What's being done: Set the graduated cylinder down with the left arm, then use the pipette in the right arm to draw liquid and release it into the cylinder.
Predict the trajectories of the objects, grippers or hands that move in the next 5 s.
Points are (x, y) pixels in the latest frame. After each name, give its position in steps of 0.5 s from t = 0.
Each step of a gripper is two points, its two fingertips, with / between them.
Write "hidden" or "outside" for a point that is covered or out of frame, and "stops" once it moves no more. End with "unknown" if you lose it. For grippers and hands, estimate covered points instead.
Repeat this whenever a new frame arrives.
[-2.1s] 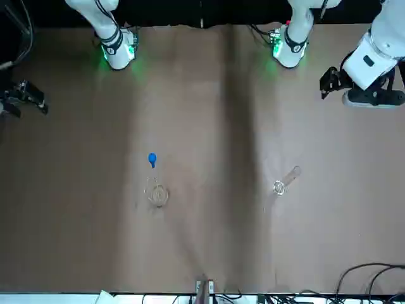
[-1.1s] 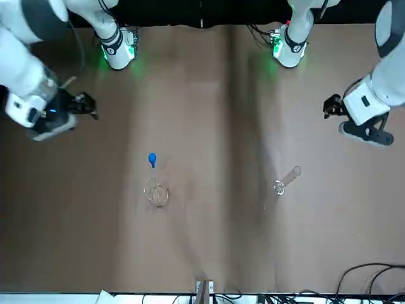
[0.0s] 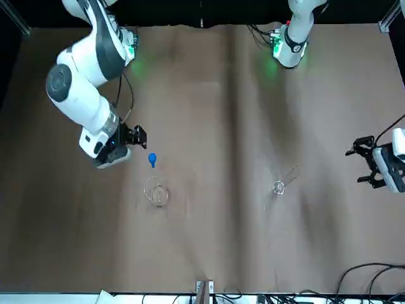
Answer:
left gripper: (146, 148)/(127, 157) (155, 156)/(138, 163) (159, 156)/(143, 164) (159, 158)/(146, 163) (158, 158)/(147, 162) (156, 158)/(149, 161) (154, 159)/(151, 161) stops
right gripper: (346, 155)/(358, 181) (330, 172)/(338, 199) (316, 178)/(322, 205) (297, 174)/(301, 198) (287, 171)/(289, 196) (281, 176)/(285, 201) (277, 176)/(280, 199) (277, 181)/(279, 194) stops

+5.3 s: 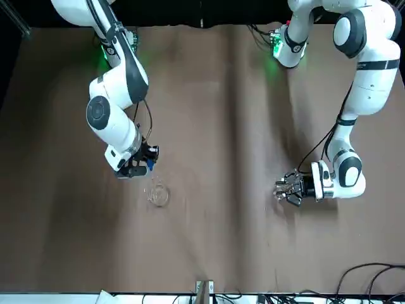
glass pipette with blue bulb: (154, 177) (151, 179) (151, 177) (151, 176) (151, 174) (150, 174) (149, 173) (148, 172) (148, 170) (146, 169) (145, 165)
glass graduated cylinder: (287, 185) (287, 185) (287, 185) (288, 185) (287, 185) (283, 185) (280, 185) (271, 186) (248, 185) (226, 183) (216, 179)
left gripper: (154, 161)/(148, 164) (150, 164)/(144, 166) (150, 162)/(142, 165) (150, 159)/(143, 162) (150, 158)/(142, 161) (148, 157)/(141, 160) (147, 156)/(140, 158) (146, 154)/(140, 157) (146, 152)/(139, 154) (144, 150)/(137, 152) (143, 146)/(135, 149)
right gripper: (275, 183)/(277, 194) (276, 183)/(277, 194) (277, 183)/(279, 194) (279, 184)/(281, 194) (279, 184)/(281, 194) (276, 183)/(278, 194) (273, 183)/(274, 193) (263, 183)/(264, 194) (241, 182)/(240, 193) (220, 179)/(219, 189) (212, 176)/(211, 186)

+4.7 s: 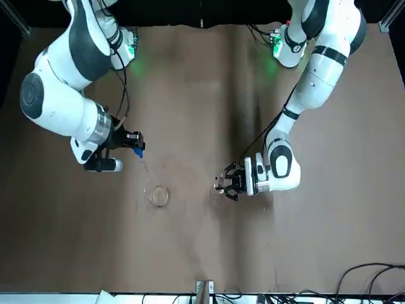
glass pipette with blue bulb: (145, 168) (145, 163) (149, 160) (157, 154) (168, 147) (172, 143) (177, 142) (183, 140) (190, 138) (196, 137) (199, 138)
glass graduated cylinder: (220, 181) (213, 178) stops
left gripper: (143, 149)/(135, 151) (143, 144)/(135, 147) (146, 141)/(139, 144) (153, 135)/(145, 138) (163, 128)/(156, 131) (167, 124)/(160, 127) (171, 121)/(163, 124) (176, 118)/(169, 121) (184, 117)/(176, 119) (190, 116)/(182, 118) (193, 116)/(185, 117)
right gripper: (216, 178)/(215, 188) (209, 175)/(208, 185) (208, 175)/(206, 184) (208, 170)/(209, 191) (220, 176)/(222, 201) (241, 179)/(244, 205) (266, 179)/(271, 207) (286, 168)/(297, 195) (304, 145)/(323, 170) (316, 124)/(342, 133) (331, 111)/(359, 112)

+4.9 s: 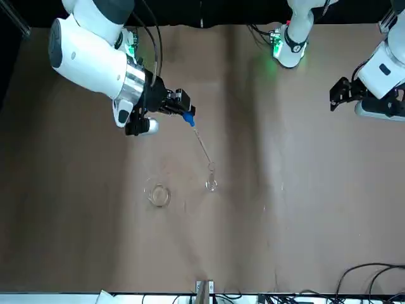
glass pipette with blue bulb: (199, 138) (198, 140) (199, 142) (201, 144) (202, 146) (202, 147) (202, 147) (203, 147) (205, 146) (207, 145) (209, 145)
left gripper: (193, 115)/(185, 117) (193, 117)/(185, 119) (196, 119)/(188, 121) (198, 121)/(190, 123) (199, 124)/(191, 125) (199, 124)/(192, 126) (199, 124)/(192, 126) (201, 123)/(194, 125) (205, 122)/(197, 124) (208, 121)/(200, 123) (210, 121)/(203, 122)
right gripper: (332, 111)/(359, 112) (329, 110)/(356, 112) (324, 111)/(352, 115) (319, 112)/(347, 117) (322, 115)/(350, 118) (325, 120)/(354, 120) stops

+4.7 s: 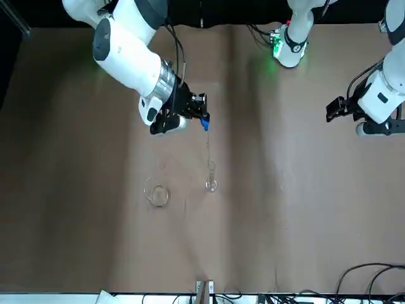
glass pipette with blue bulb: (208, 145) (209, 144) (209, 144) (210, 144) (210, 143) (209, 143) (209, 142) (167, 157) (142, 168) (142, 172) (145, 176)
left gripper: (208, 121)/(201, 122) (211, 120)/(204, 121) (211, 119)/(205, 120) (211, 120)/(206, 120) (211, 119)/(205, 120) (211, 118)/(204, 119) (210, 118)/(204, 118) (166, 138)/(161, 140) (138, 151)/(134, 155) (137, 154)/(134, 157) (140, 159)/(137, 162)
right gripper: (328, 122)/(356, 122) (328, 122)/(356, 122) (328, 122)/(356, 122) (328, 122)/(356, 122) (328, 122)/(356, 122) (328, 123)/(356, 122) (328, 123)/(356, 122) (324, 121)/(352, 122) (318, 119)/(345, 121) (315, 115)/(342, 116) (312, 109)/(339, 109)

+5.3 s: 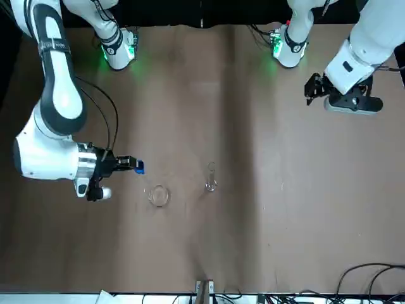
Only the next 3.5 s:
glass pipette with blue bulb: (147, 180) (151, 184) (153, 186) (151, 186) (148, 186) stops
left gripper: (142, 165)/(139, 168) (148, 170)/(145, 173) (151, 171)/(148, 175) (153, 171)/(147, 176) (153, 171)/(142, 177) (142, 166)/(127, 173) (120, 154)/(101, 161) (98, 142)/(75, 150)

